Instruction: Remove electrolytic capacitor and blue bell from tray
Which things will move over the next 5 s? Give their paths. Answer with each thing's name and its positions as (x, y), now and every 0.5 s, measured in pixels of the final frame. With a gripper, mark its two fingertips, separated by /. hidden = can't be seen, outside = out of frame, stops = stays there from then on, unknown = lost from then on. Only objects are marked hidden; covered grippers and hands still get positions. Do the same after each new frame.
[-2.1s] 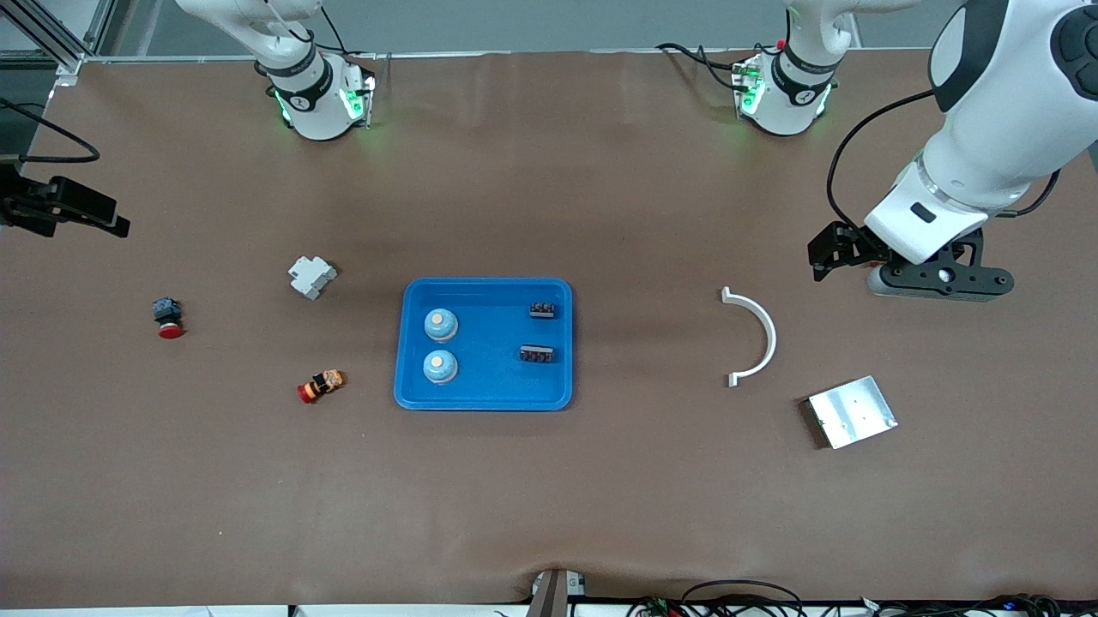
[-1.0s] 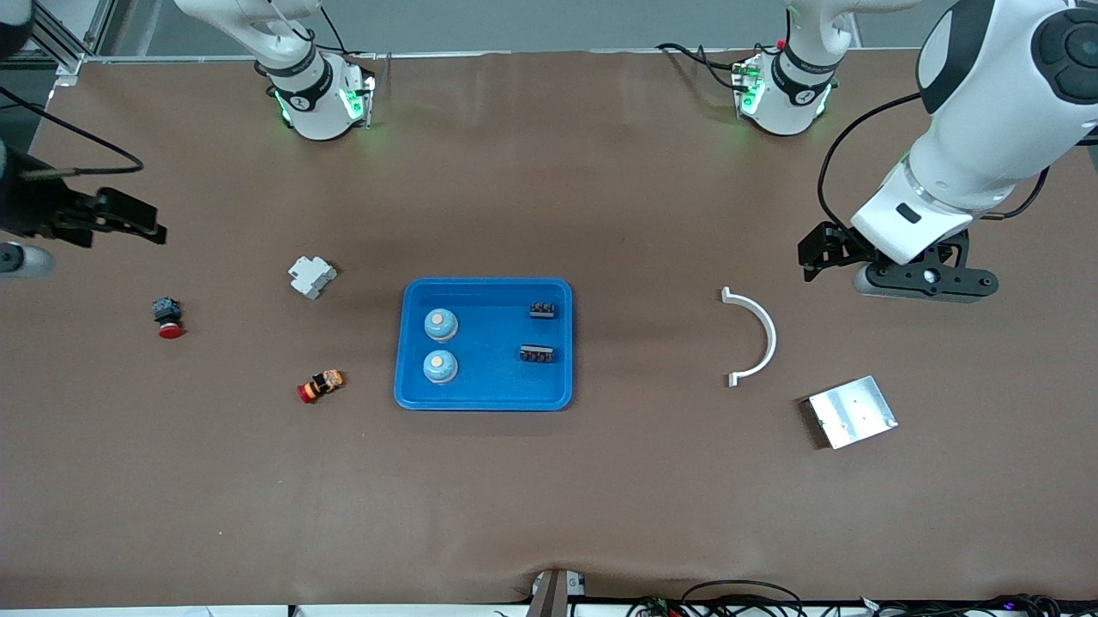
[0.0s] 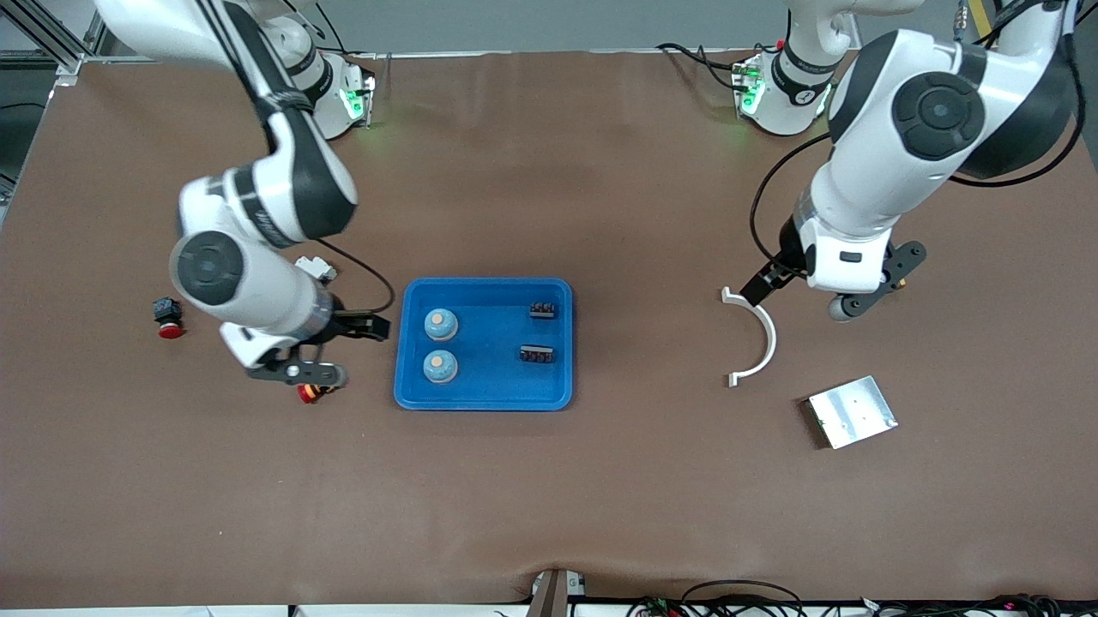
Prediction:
blue bell: (441, 324) (441, 324) (441, 324) (441, 324) (441, 324) (441, 324) (441, 324) (436, 327) (378, 326) (276, 331) (233, 328)
robot's left gripper: (751, 299)/(794, 263) (683, 323)/(708, 276) (633, 343)/(651, 295) (609, 361)/(622, 314) (589, 377)/(595, 329) (572, 378)/(576, 332) (552, 376)/(555, 332) (544, 378)/(547, 337) (537, 380)/(542, 340) (535, 379)/(539, 342) (533, 368)/(535, 353)
robot's right gripper: (328, 331)/(381, 335) (389, 332)/(437, 335) (417, 322)/(462, 323) (420, 323)/(464, 325) (422, 322)/(466, 326) (423, 323)/(466, 327) (426, 322)/(465, 327) (426, 324)/(455, 328) (376, 319)/(407, 322) (251, 334)/(281, 332) (204, 332)/(233, 324)

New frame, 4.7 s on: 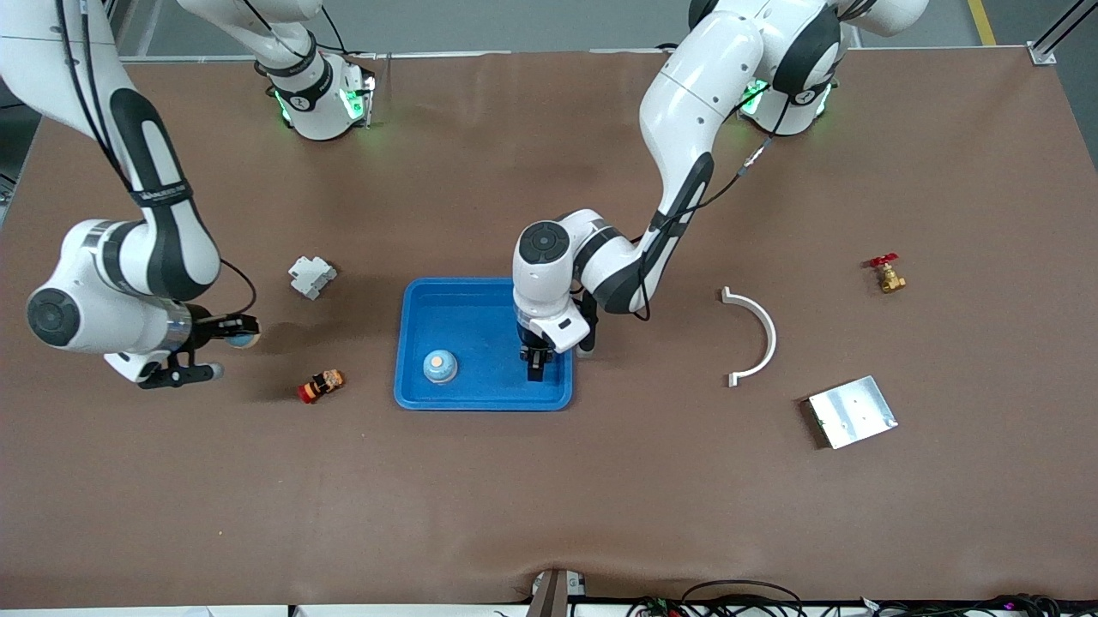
blue bell: (439, 367) (439, 367) (439, 367) (439, 367) (439, 367) (439, 367) (439, 367) (439, 367) (439, 367) (433, 370) (379, 371)
robot's left gripper: (535, 377)/(538, 345) (533, 368)/(535, 353) (541, 364)/(545, 349) (553, 357)/(564, 343) (585, 347)/(601, 337) (623, 343)/(641, 337) (656, 338)/(675, 336) (674, 331)/(693, 331) (696, 327)/(713, 329) (718, 337)/(736, 340) (727, 343)/(744, 346)
robot's right gripper: (226, 333)/(255, 329) (206, 328)/(234, 318) (204, 326)/(240, 313) (215, 336)/(257, 322) (294, 347)/(338, 346) (382, 350)/(424, 364) (408, 358)/(451, 373) (414, 358)/(456, 372) (420, 359)/(462, 372) (424, 368)/(451, 378) (371, 371)/(401, 378)

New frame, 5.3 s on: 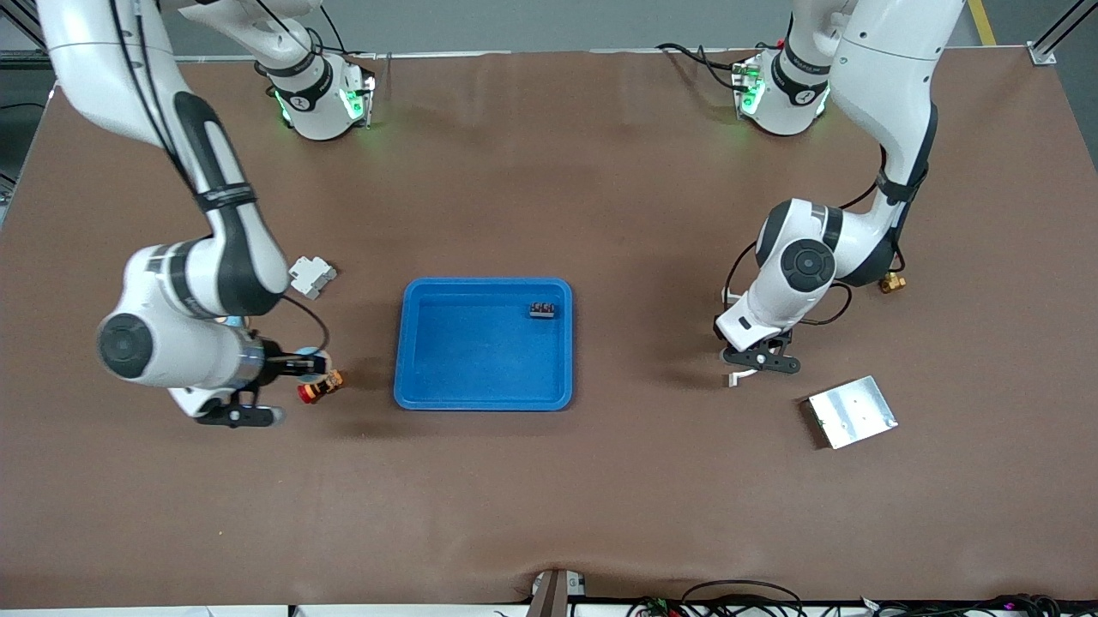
blue bell: (311, 365) (272, 363) (274, 364) stops
robot's left gripper: (730, 344)/(747, 347) (731, 343)/(748, 345) (729, 341)/(746, 343) (713, 338)/(755, 340) (679, 329)/(727, 322) (632, 318)/(667, 289) (606, 317)/(626, 277) (587, 317)/(596, 274) (570, 329)/(568, 286) (556, 334)/(553, 291) (549, 345)/(547, 303)
robot's right gripper: (293, 368)/(324, 368) (260, 368)/(291, 365) (255, 366)/(285, 363) (240, 370)/(287, 365) (181, 336)/(233, 333) (55, 269)/(117, 268) (61, 229)/(129, 232) (37, 238)/(105, 244) (48, 224)/(119, 229) stops

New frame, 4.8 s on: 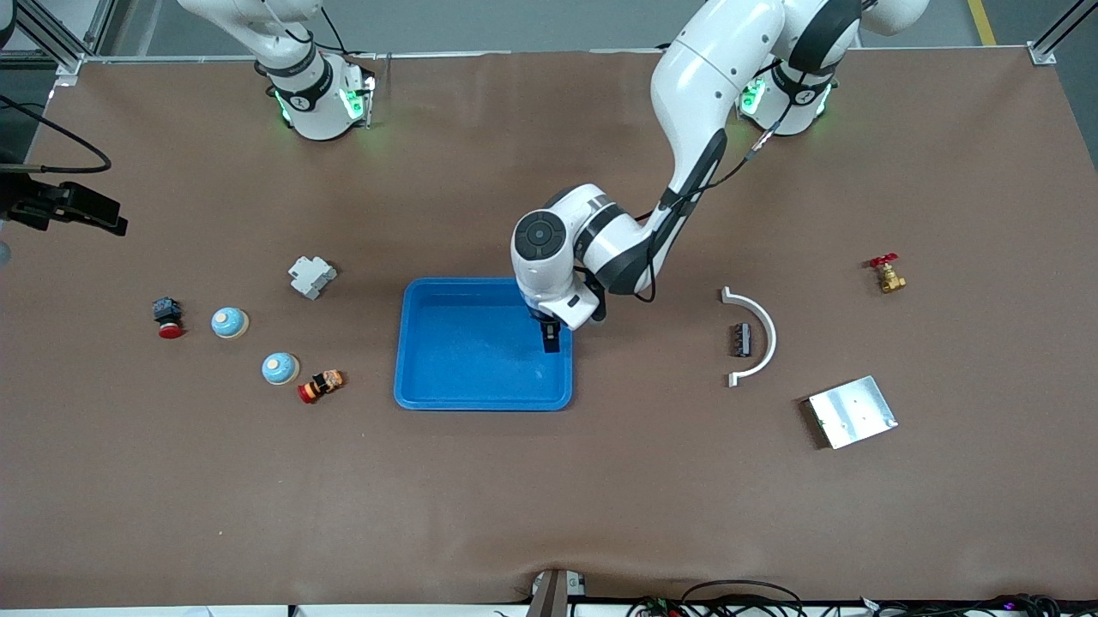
robot's left gripper: (551, 343)/(549, 301) (543, 346)/(544, 305) (535, 342)/(538, 301) (535, 343)/(539, 303) (536, 345)/(540, 306) (535, 336)/(536, 319) (534, 338)/(536, 323) (535, 332)/(543, 318) (541, 321)/(554, 310) (564, 338)/(580, 331) (593, 344)/(610, 339)

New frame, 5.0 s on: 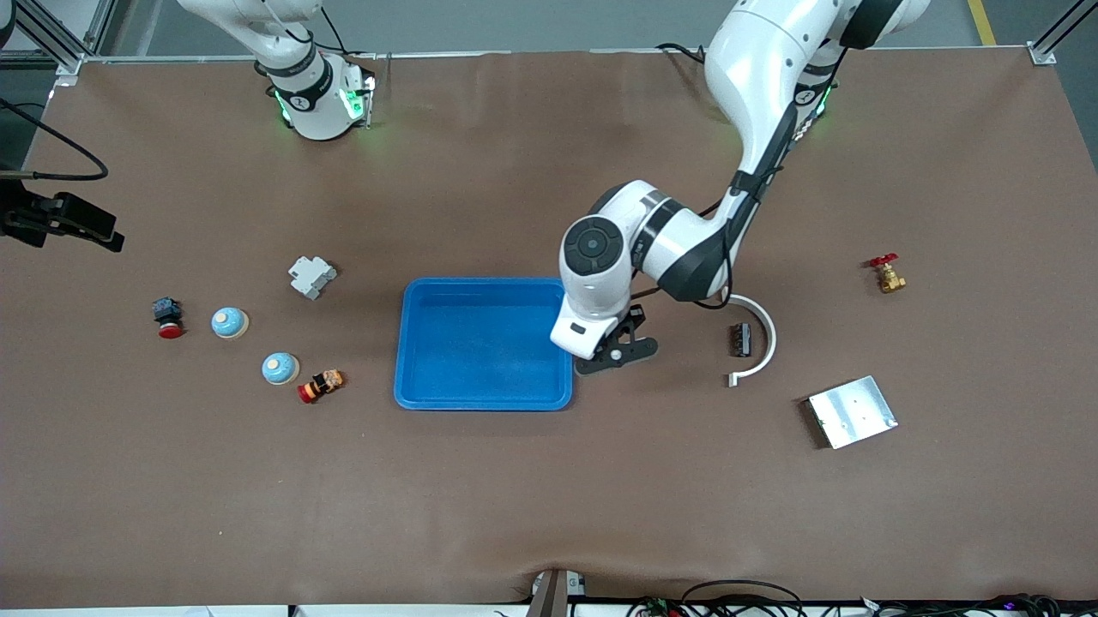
robot's left gripper: (595, 344)/(612, 339) (670, 341)/(689, 339) (709, 327)/(728, 327) (759, 329)/(778, 332) (775, 331)/(793, 333) (793, 334)/(811, 336) (790, 332)/(806, 334) (792, 335)/(810, 337) (783, 337)/(827, 342) (793, 336)/(839, 341) (809, 346)/(859, 347)

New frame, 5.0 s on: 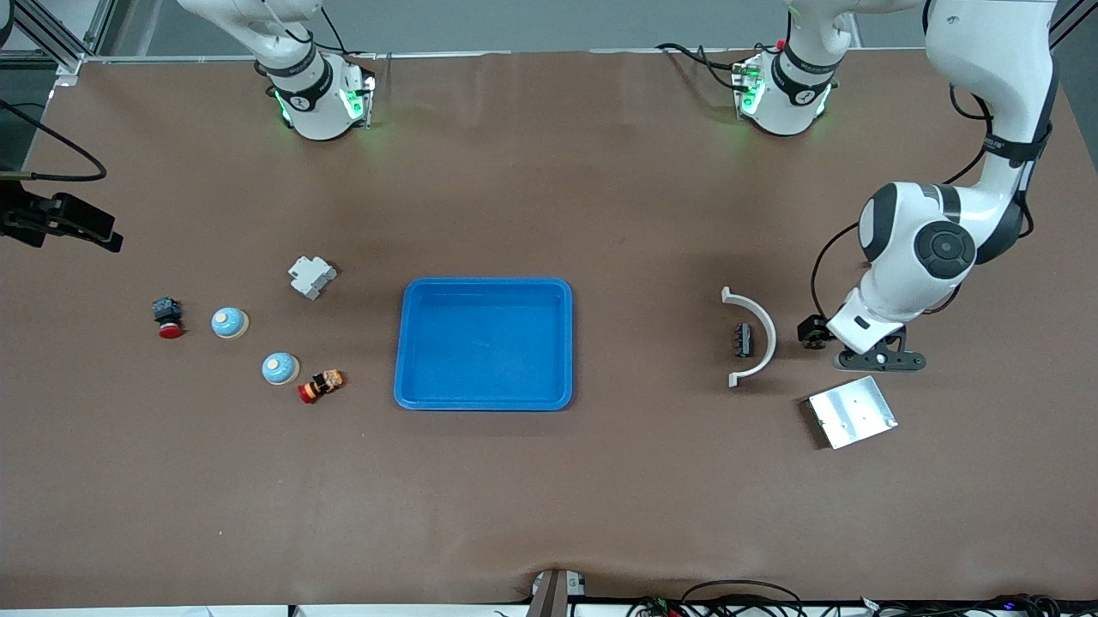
robot's left gripper: (808, 345)/(858, 346) (799, 354)/(849, 351) (814, 359)/(868, 354) (829, 343)/(890, 343) (829, 319)/(893, 320) (826, 303)/(892, 305) (825, 288)/(893, 291) (815, 279)/(883, 282) (821, 272)/(892, 276) (828, 255)/(900, 258) (830, 240)/(901, 244)

